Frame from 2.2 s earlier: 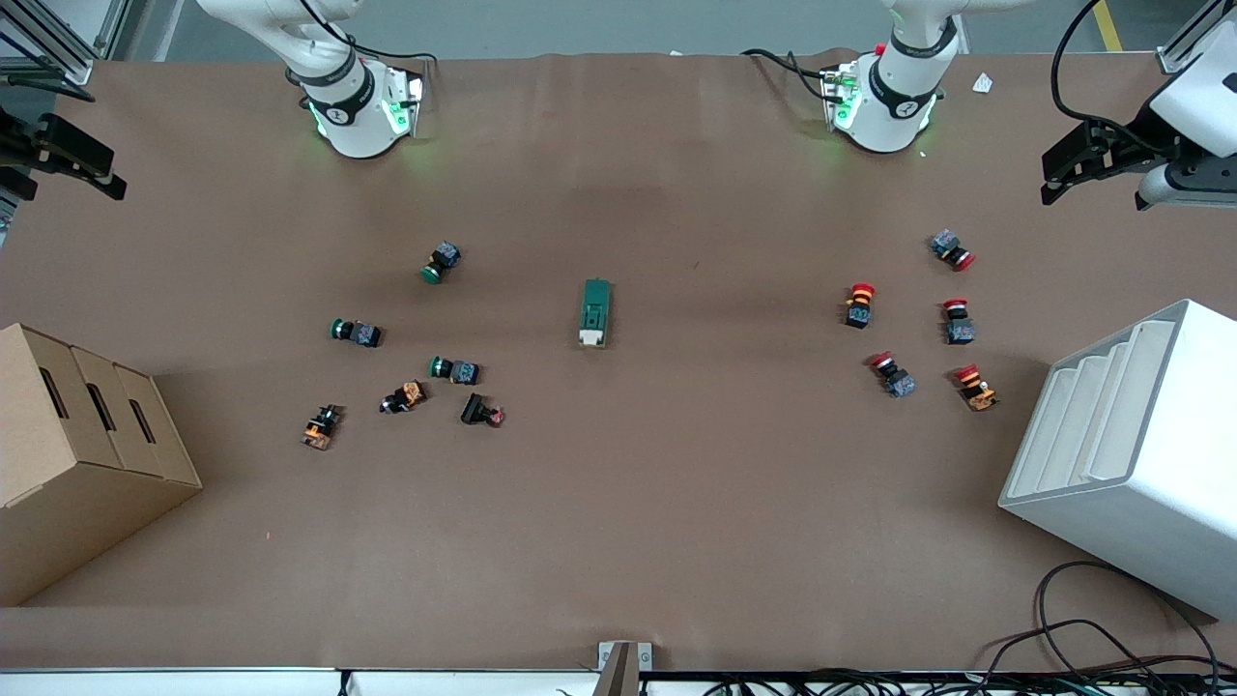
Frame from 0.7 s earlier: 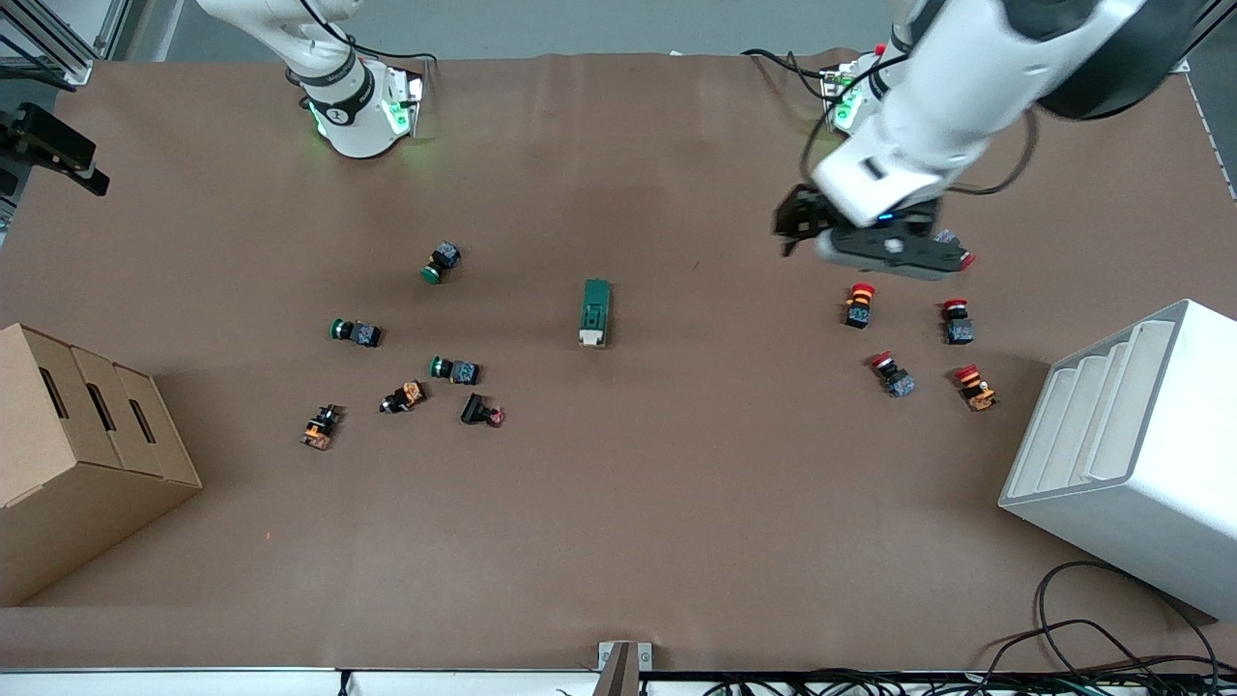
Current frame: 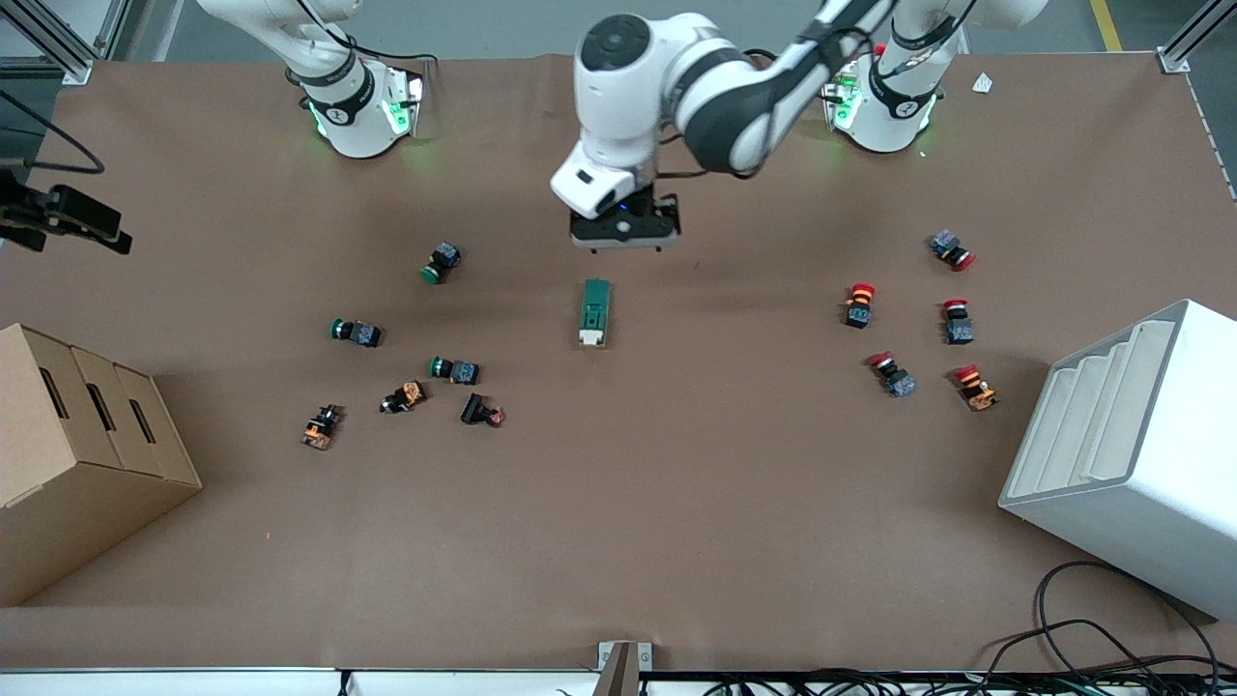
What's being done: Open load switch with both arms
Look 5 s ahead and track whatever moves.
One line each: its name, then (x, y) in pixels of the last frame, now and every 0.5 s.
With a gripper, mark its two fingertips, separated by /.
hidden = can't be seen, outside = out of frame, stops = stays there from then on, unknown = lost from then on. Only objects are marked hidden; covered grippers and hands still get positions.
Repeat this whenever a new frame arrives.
robot's left gripper: (596, 249)/(655, 248) (575, 244)/(627, 240) (575, 260)/(623, 260) (579, 265)/(624, 268) stops
robot's right gripper: (46, 245)/(127, 246) (170, 265)/(233, 297) (360, 300)/(403, 346) (445, 309)/(476, 360) (496, 320)/(519, 369) (533, 317)/(552, 366) (568, 318)/(582, 365) (576, 300)/(590, 347) (573, 270)/(590, 318) (575, 248)/(593, 295) (574, 247)/(592, 293)

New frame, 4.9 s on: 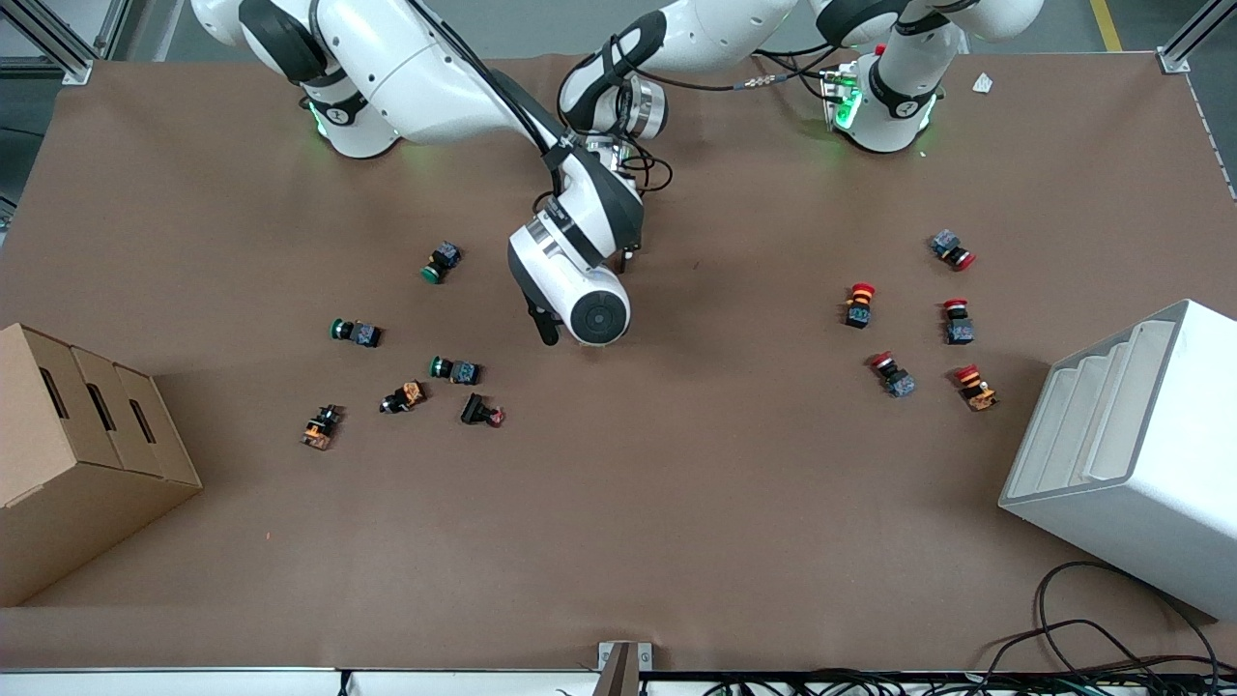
robot's left gripper: (576, 268)/(620, 273) (576, 268)/(620, 273) (575, 269)/(620, 274) (572, 271)/(619, 266) (559, 285)/(612, 267) (650, 353)/(712, 329) (793, 410)/(864, 388) (892, 393)/(969, 379) (1000, 312)/(1089, 308) (1068, 225)/(1157, 229) (1065, 194)/(1154, 198)
robot's right gripper: (574, 247)/(592, 292) (573, 250)/(592, 295) (475, 322)/(516, 361) (272, 369)/(334, 385) (147, 365)/(218, 367) (102, 352)/(177, 355) (102, 342)/(178, 344) (96, 312)/(176, 313) (89, 271)/(171, 272) (63, 208)/(148, 211) (64, 204)/(146, 206)

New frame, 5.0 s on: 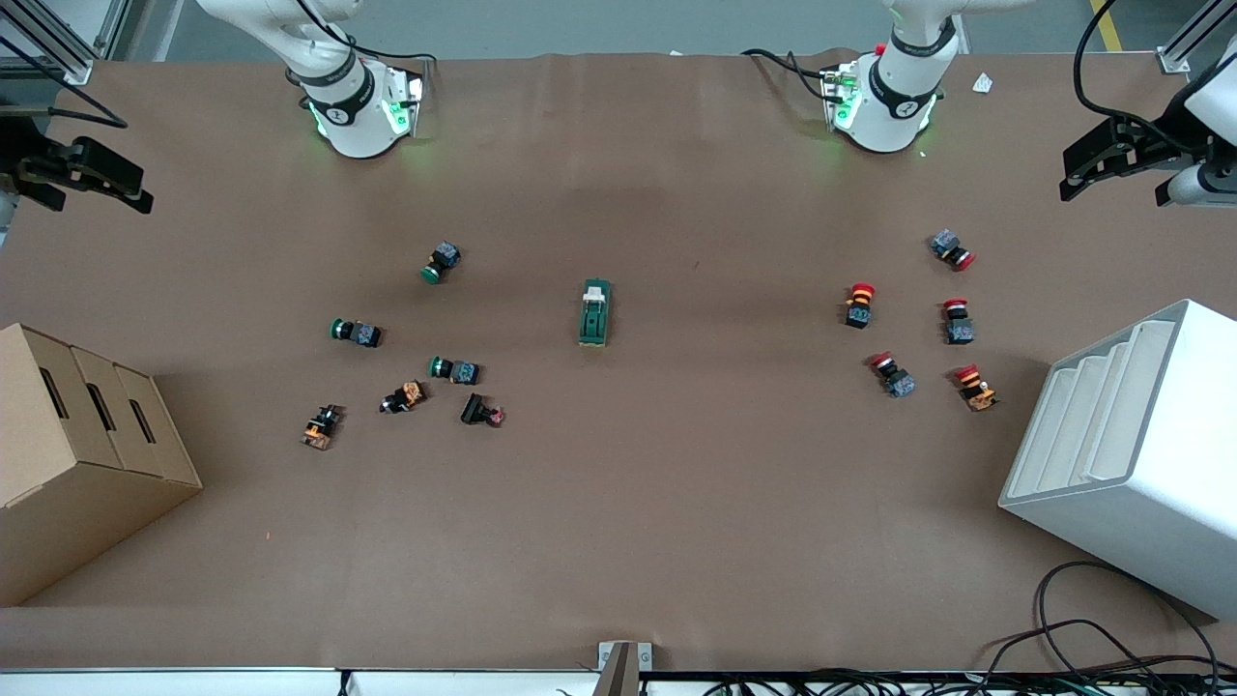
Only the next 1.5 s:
robot's left gripper: (1066, 195)/(1155, 199) (1070, 187)/(1156, 192) (1057, 180)/(1142, 185) (1035, 179)/(1119, 183)

